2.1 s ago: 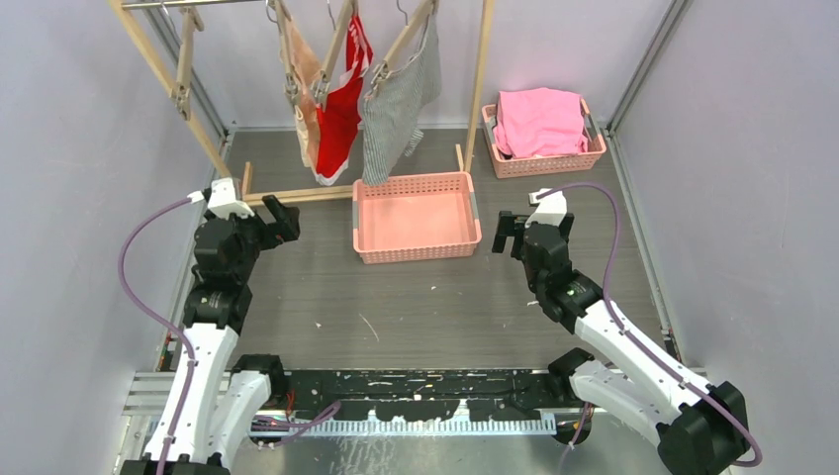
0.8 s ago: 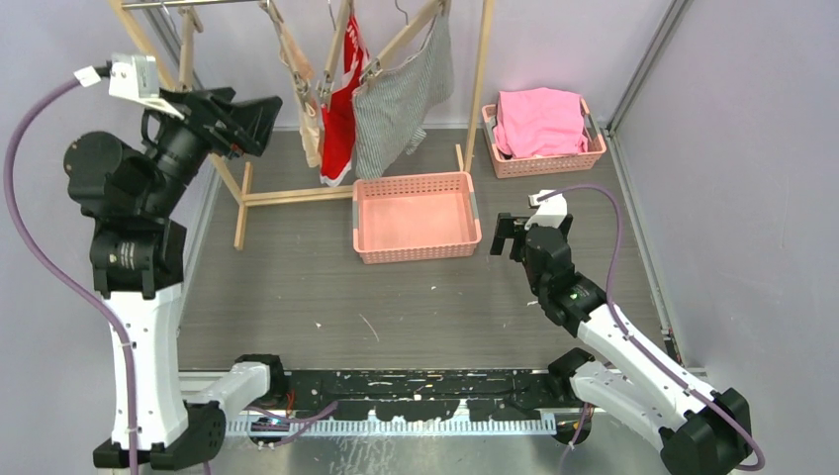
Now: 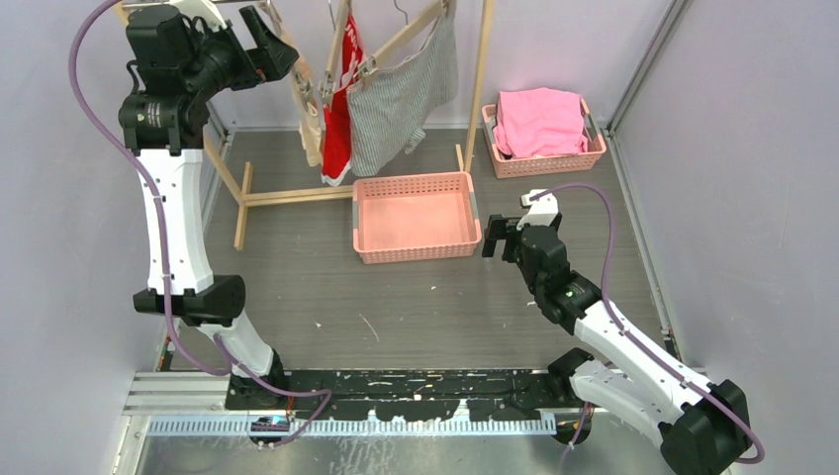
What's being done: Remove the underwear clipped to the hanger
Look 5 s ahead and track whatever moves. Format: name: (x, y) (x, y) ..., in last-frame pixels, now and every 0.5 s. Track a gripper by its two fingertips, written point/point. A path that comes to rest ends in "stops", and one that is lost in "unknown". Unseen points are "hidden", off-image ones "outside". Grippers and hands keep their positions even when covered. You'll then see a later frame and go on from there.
beige underwear: (309, 102) (306, 99) (299, 99) (293, 102) (288, 102) (286, 102) (279, 104) (271, 126) (281, 200) (322, 277) (351, 298)
wooden clip hanger: (290, 49) (287, 48) (282, 47) (279, 45) (277, 45) (274, 45) (263, 51) (258, 71) (271, 148) (311, 237) (346, 265)
robot's left gripper: (254, 60)/(295, 51) (255, 64)/(296, 55) (273, 64)/(294, 59) (265, 57)/(281, 56) (268, 54)/(273, 54) (270, 54)/(273, 55) (259, 53)/(262, 54) (238, 74)/(242, 74) (259, 170)/(262, 170) (301, 254)/(304, 255) (331, 275)/(333, 277)
robot's right gripper: (486, 230)/(526, 228) (484, 230)/(524, 227) (482, 230)/(521, 226) (475, 231)/(514, 226) (470, 234)/(508, 228) (469, 234)/(507, 228) (469, 236)/(507, 230) (467, 238)/(505, 231) (462, 240)/(499, 233) (456, 229)/(493, 221) (436, 221)/(467, 195)

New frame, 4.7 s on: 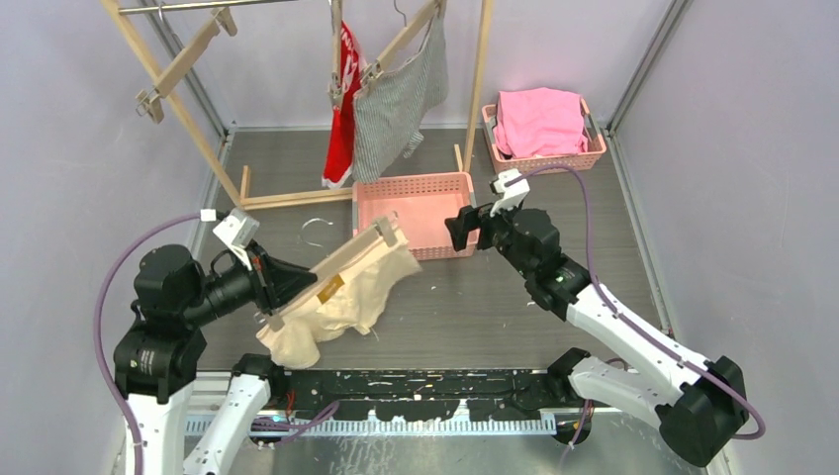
beige underwear: (343, 302) (357, 295) (371, 291) (359, 297) (314, 330) (349, 315) (363, 306) (369, 309) (374, 308) (382, 303) (390, 301)
wooden clip hanger: (333, 268) (356, 264) (363, 262) (363, 261) (367, 255) (383, 236) (394, 221) (396, 220) (399, 220) (401, 220) (406, 220)
robot's left gripper: (313, 271)/(315, 272) (337, 271)/(338, 273) (339, 265)/(340, 268) (340, 265)/(340, 267) (340, 264)/(341, 266) (350, 241)/(350, 243) (370, 229)/(371, 231) (372, 233)/(373, 236) (373, 230)/(374, 233) (371, 224)/(375, 238) (353, 231)/(365, 255)
robot's right gripper: (446, 220)/(483, 207) (429, 232)/(453, 199) (409, 246)/(417, 210) (408, 240)/(409, 220) (410, 243)/(416, 208) (404, 245)/(412, 220) (399, 243)/(404, 212) (401, 219)/(409, 188) (400, 200)/(401, 196) (406, 201)/(407, 197) (406, 206)/(407, 201)

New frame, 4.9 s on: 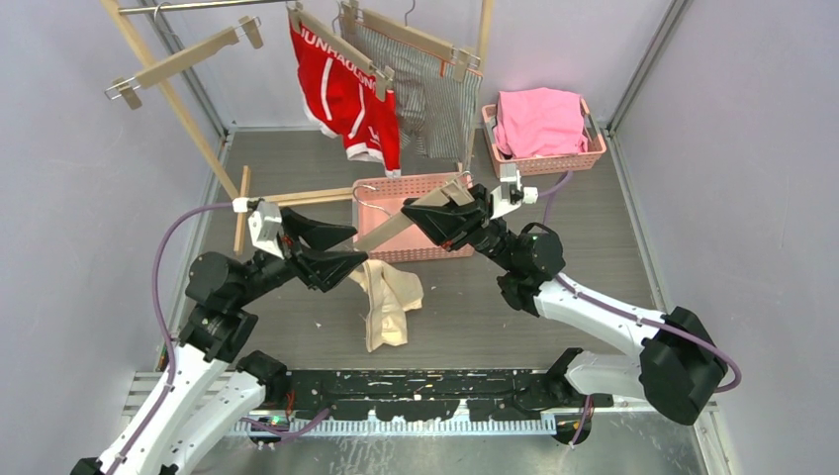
beige underwear: (389, 300) (393, 304) (398, 323) (401, 333) (401, 333) (401, 333) (401, 333) (401, 333) (401, 333) (399, 336) (408, 282)
wooden clip hanger: (404, 219) (417, 222) (425, 221) (423, 224) (416, 227) (412, 226) (395, 219) (342, 211) (288, 216) (277, 205) (275, 169)
robot's left gripper: (357, 229)/(367, 251) (352, 235)/(366, 259) (370, 254)/(371, 259) (366, 233)/(372, 257) (379, 239)/(381, 249) (386, 252)/(387, 258) (379, 255)/(379, 258) (338, 244)/(340, 247) (269, 258)/(272, 259) (269, 240)/(272, 241) (260, 190)/(263, 190)
robot's right gripper: (404, 204)/(405, 200) (421, 209)/(422, 203) (424, 206)/(424, 200) (420, 211)/(421, 206) (413, 210)/(414, 205) (409, 208)/(410, 202) (407, 212)/(408, 199) (396, 222)/(412, 190) (397, 319)/(424, 291) (404, 338)/(411, 330) (403, 295)/(404, 295)

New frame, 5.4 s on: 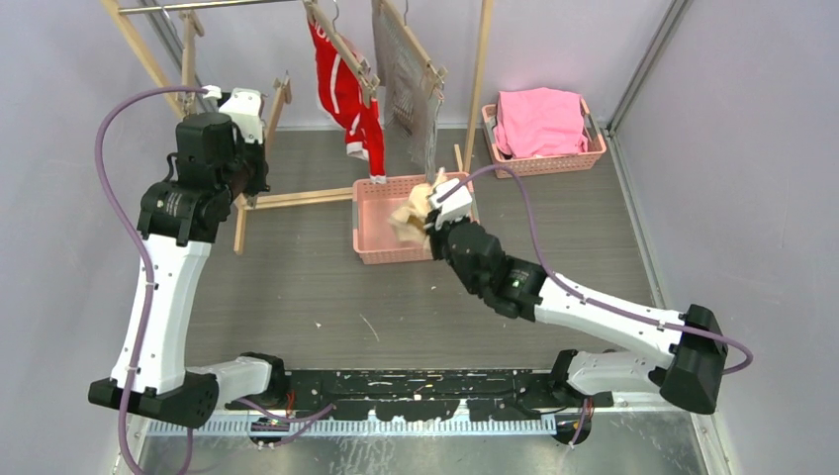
wooden clip hanger: (267, 136) (259, 106) (246, 74) (230, 52) (232, 46) (234, 48) (238, 47) (242, 46) (243, 46) (239, 46) (222, 50)
robot's left gripper: (259, 166)/(263, 166) (248, 139)/(252, 139) (240, 107)/(244, 107) (228, 84)/(232, 84) (231, 73)/(235, 73) (206, 79)/(242, 77) (222, 85)/(238, 88) (292, 85)/(306, 88) (288, 83)/(308, 86) (293, 84)/(312, 86) (294, 40)/(312, 40)
robot's right gripper: (428, 220)/(429, 219) (420, 201)/(421, 200) (405, 221)/(438, 206) (407, 221)/(440, 206) (407, 222)/(441, 207) (405, 219)/(441, 201) (417, 199)/(418, 199) (394, 160)/(394, 160) (393, 155)/(394, 155) (366, 157)/(366, 157) (360, 183)/(367, 177)

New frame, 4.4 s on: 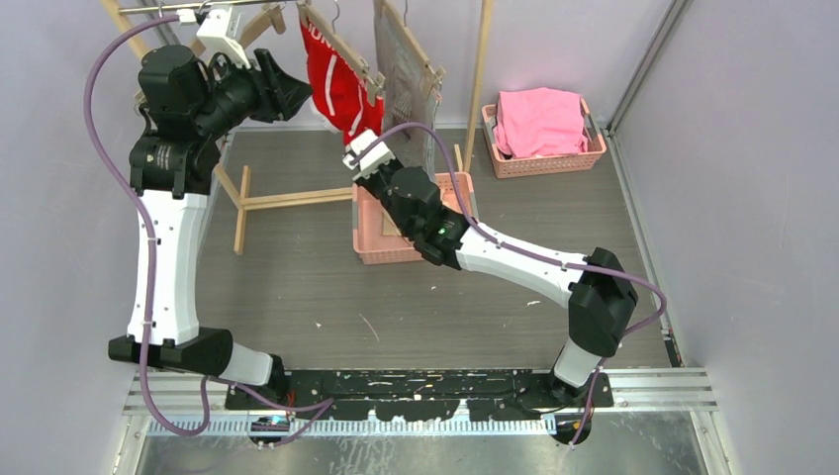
wooden clip hanger: (241, 46) (225, 49) (208, 53) (198, 55) (204, 53) (215, 52) (227, 52) (233, 54) stops
red underwear: (345, 89) (341, 95) (338, 100) (335, 102) (335, 98) (324, 102) (303, 134) (297, 219) (330, 263) (371, 282) (378, 288)
wooden clip hanger: (341, 47) (338, 46) (335, 45) (331, 43) (327, 39) (315, 41) (297, 74) (298, 165) (328, 215) (361, 242) (370, 251)
robot's left gripper: (291, 84)/(310, 86) (292, 49)/(311, 49) (309, 57)/(328, 57) (312, 64)/(322, 65) (317, 66)/(322, 67) (299, 53)/(304, 54) (284, 78)/(289, 79) (267, 182)/(271, 183) (308, 254)/(311, 256) (329, 263)/(330, 267) (333, 269)/(334, 273)
robot's right gripper: (369, 152)/(369, 152) (361, 180)/(366, 176) (363, 197)/(370, 190) (367, 202)/(374, 196) (368, 206)/(374, 200) (376, 210)/(381, 205) (379, 212)/(385, 207) (411, 191)/(422, 185) (444, 199)/(464, 187) (427, 245)/(444, 210) (435, 247)/(451, 207)

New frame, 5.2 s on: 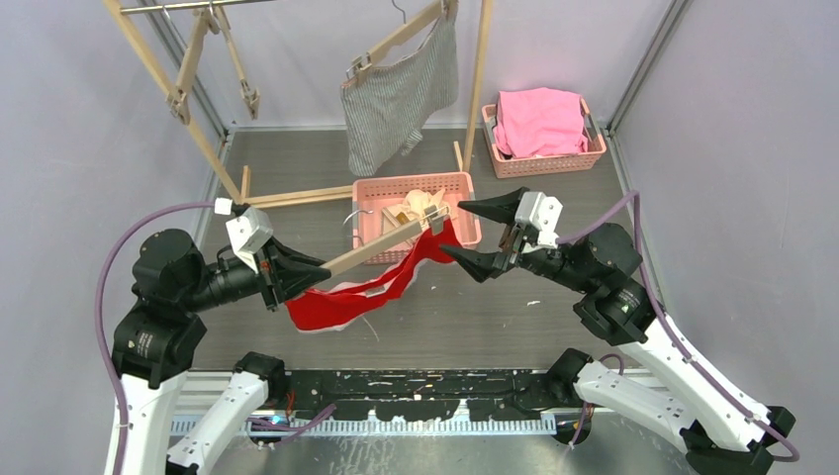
red underwear: (371, 287) (390, 286) (395, 288) (343, 311) (334, 317) (346, 297) (355, 292) (358, 288) (360, 296) (363, 294) (368, 293)
wooden clip hanger: (368, 251) (382, 251) (385, 255) (383, 251) (384, 234) (385, 210) (383, 194) (379, 193) (381, 195) (388, 194) (395, 195)
robot's left gripper: (329, 264)/(331, 268) (340, 267)/(341, 271) (340, 267)/(341, 271) (338, 269)/(339, 274) (340, 248)/(341, 252) (342, 225)/(344, 229) (345, 220)/(346, 224) (341, 218)/(342, 222) (339, 224)/(340, 228) (351, 220)/(351, 224) (356, 223)/(357, 227)
robot's right gripper: (439, 243)/(456, 203) (430, 245)/(444, 202) (433, 239)/(444, 206) (436, 234)/(439, 218) (439, 230)/(469, 188) (409, 240)/(424, 191) (407, 213)/(411, 169) (408, 209)/(409, 165) (408, 209)/(409, 165) (403, 209)/(403, 168) (393, 198)/(393, 176)

